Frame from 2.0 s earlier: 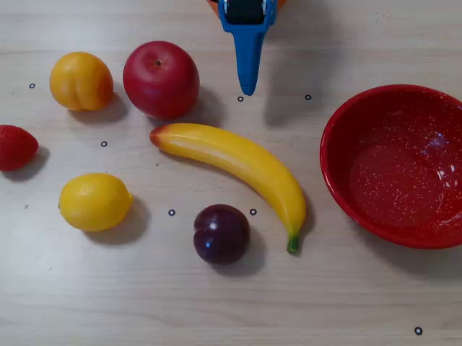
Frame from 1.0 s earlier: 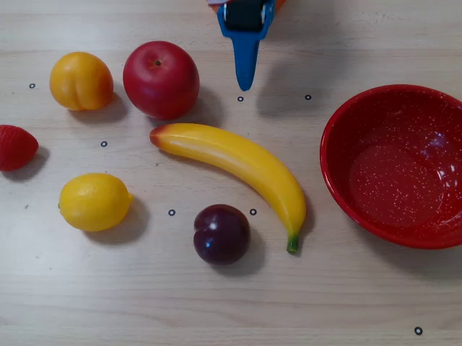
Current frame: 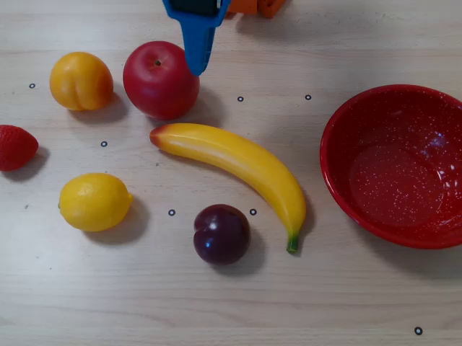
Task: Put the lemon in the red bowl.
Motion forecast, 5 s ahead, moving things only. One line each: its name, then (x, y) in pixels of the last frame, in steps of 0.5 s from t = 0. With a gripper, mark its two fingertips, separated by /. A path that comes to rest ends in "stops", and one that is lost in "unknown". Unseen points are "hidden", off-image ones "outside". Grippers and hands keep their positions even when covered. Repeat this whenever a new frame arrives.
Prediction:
blue gripper: (196, 74)/(202, 70) (157, 101)/(165, 88) (118, 127)/(129, 106) (75, 179)/(104, 124) (67, 221)/(101, 140) (75, 243)/(104, 155) (77, 257)/(104, 164) (81, 266)/(105, 171) (84, 264)/(105, 172) (85, 258)/(102, 172) (79, 249)/(96, 172)

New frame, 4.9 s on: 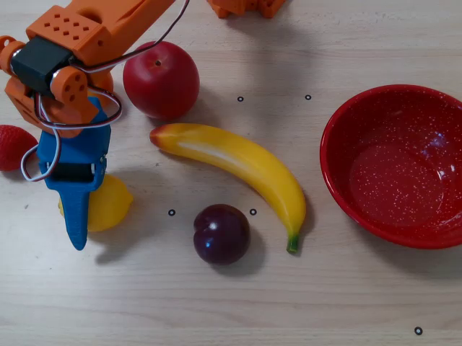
yellow lemon: (95, 202) (95, 202) (96, 199) (92, 196) (136, 159) (181, 121) (226, 84) (381, 103) (419, 145) (429, 193) (433, 193)
blue gripper: (79, 249)/(96, 172) (79, 250)/(96, 172) (80, 247)/(96, 172) (82, 239)/(95, 172) (126, 201)/(137, 134) (170, 164)/(180, 96) (214, 127)/(223, 58) (400, 144)/(356, 87) (443, 175)/(386, 131) (433, 175)/(380, 142) (365, 101)/(357, 95)

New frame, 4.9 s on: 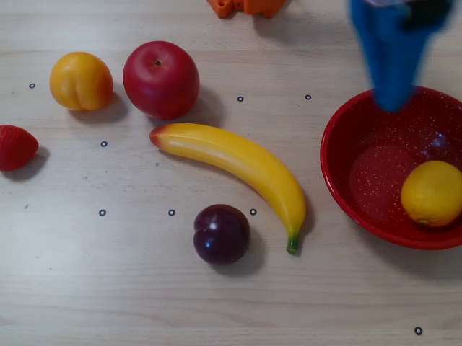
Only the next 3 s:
yellow lemon: (434, 193) (430, 195) (424, 193) (424, 192) (428, 191) stops
blue gripper: (393, 110)/(383, 103) (253, 68)/(253, 61) (250, 90)/(250, 82) (247, 101)/(247, 92) (244, 95)/(245, 87) stops

